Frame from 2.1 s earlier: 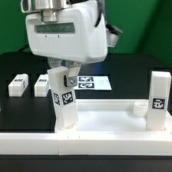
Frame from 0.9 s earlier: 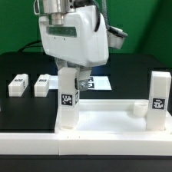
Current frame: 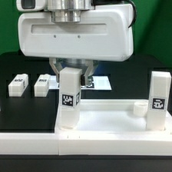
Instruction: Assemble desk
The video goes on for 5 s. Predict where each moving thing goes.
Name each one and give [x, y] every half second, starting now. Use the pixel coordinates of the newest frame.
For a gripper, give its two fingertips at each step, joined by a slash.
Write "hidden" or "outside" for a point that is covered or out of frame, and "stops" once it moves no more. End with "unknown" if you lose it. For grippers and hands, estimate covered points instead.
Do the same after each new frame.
gripper: [61, 83]/[88, 85] [71, 84]/[79, 87] [81, 86]/[78, 90] [68, 83]/[84, 89] [63, 84]/[88, 88] [51, 83]/[81, 85] [59, 83]/[73, 85] [65, 83]/[66, 87] [65, 83]/[69, 89] [52, 83]/[79, 89] [46, 83]/[84, 84]

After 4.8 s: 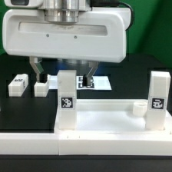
gripper: [47, 83]/[82, 86] [53, 83]/[76, 84] [59, 83]/[73, 86] [66, 84]/[70, 88] [70, 84]/[68, 87] [52, 80]/[70, 88] [47, 82]/[75, 87] [41, 82]/[76, 82] [41, 84]/[75, 83] [48, 88]/[82, 87] [57, 87]/[70, 88]

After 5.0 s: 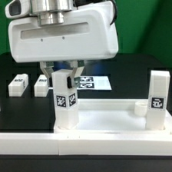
white desk leg: [157, 100] [157, 95] [159, 102] [157, 102] [157, 102] [157, 102] [157, 102] [157, 102] [154, 102] [153, 101] [153, 100]
white desk top: [113, 121] [113, 118] [114, 122] [113, 121] [113, 121] [113, 121] [113, 121] [113, 121] [111, 119] [110, 120] [109, 120]
gripper: [57, 87]/[70, 88] [58, 86]/[66, 88] [72, 87]/[65, 90] [73, 86]/[62, 91] [78, 80]/[72, 87] [71, 79]/[83, 86] [57, 81]/[88, 87] [58, 82]/[78, 85] [57, 80]/[72, 84] [55, 79]/[69, 83] [64, 63]/[95, 69]

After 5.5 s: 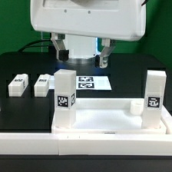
gripper: [66, 61]/[98, 66] [91, 65]/[113, 70] [91, 67]/[111, 72] [95, 70]/[107, 76] [93, 73]/[103, 78] [88, 82]/[91, 88] [96, 86]/[97, 90] [99, 95]/[100, 101] [105, 96]/[108, 100] [99, 95]/[106, 99] [81, 96]/[91, 100]

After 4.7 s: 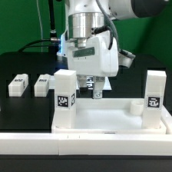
gripper: [87, 94]/[98, 98] [84, 97]/[90, 100] [83, 98]/[88, 100] [86, 83]/[90, 82] [98, 83]/[100, 83] [94, 83]/[97, 83] [102, 67]/[105, 62] [102, 67]/[105, 62] [99, 66]/[104, 62] [101, 75]/[105, 75] [98, 77]/[101, 80]

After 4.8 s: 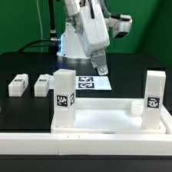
white desk leg: [64, 98] [58, 98] [58, 98] [58, 98] [58, 98] [58, 98] [59, 96] [59, 94] [59, 94] [60, 94] [70, 92]
white desk leg: [153, 100] [147, 101] [147, 101] [147, 101] [147, 101] [147, 101] [148, 98] [149, 96] [149, 96] [148, 94] [146, 84]
white desk top: [109, 120] [103, 120] [103, 120] [103, 120] [103, 120] [103, 120] [104, 119] [104, 119] [104, 118] [103, 117] [100, 113]
gripper: [100, 76]/[103, 76] [95, 83]/[96, 89] [89, 90]/[91, 96] [87, 92]/[87, 96] [86, 96]/[86, 100] [96, 101]/[96, 107] [95, 103]/[95, 106] [95, 105]/[95, 105] [95, 105]/[95, 105] [91, 104]/[91, 105] [84, 101]/[85, 102]

